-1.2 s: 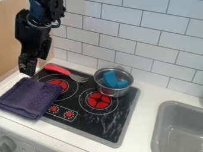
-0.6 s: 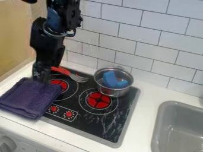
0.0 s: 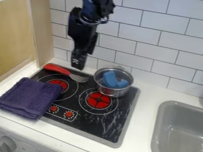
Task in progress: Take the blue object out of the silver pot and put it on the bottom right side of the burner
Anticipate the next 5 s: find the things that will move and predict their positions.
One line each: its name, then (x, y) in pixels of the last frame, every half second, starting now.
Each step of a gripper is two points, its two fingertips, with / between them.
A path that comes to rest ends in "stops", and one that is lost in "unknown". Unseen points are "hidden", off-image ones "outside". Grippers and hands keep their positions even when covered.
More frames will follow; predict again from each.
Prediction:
blue arch block: (114, 81) (114, 81) (114, 81) (114, 81) (114, 81) (113, 82) (113, 83) (112, 76) (110, 61) (106, 61) (101, 75)
black robot gripper: (78, 69)/(85, 59) (98, 71)/(104, 61) (105, 77)/(111, 67) (112, 83)/(117, 73) (112, 86)/(117, 76) (111, 89)/(116, 78) (110, 91)/(115, 81) (110, 83)/(114, 75) (108, 69)/(112, 62) (102, 72)/(107, 63) (97, 87)/(102, 77)

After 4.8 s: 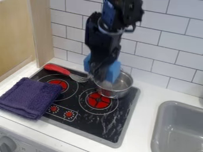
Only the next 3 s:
blue arch block: (102, 68) (99, 84) (97, 101) (94, 118) (94, 121) stops
black robot gripper: (98, 81)/(103, 71) (95, 97)/(101, 87) (93, 113)/(98, 102) (90, 129)/(95, 118) (88, 132)/(96, 118) (87, 125)/(97, 108) (90, 105)/(99, 90)

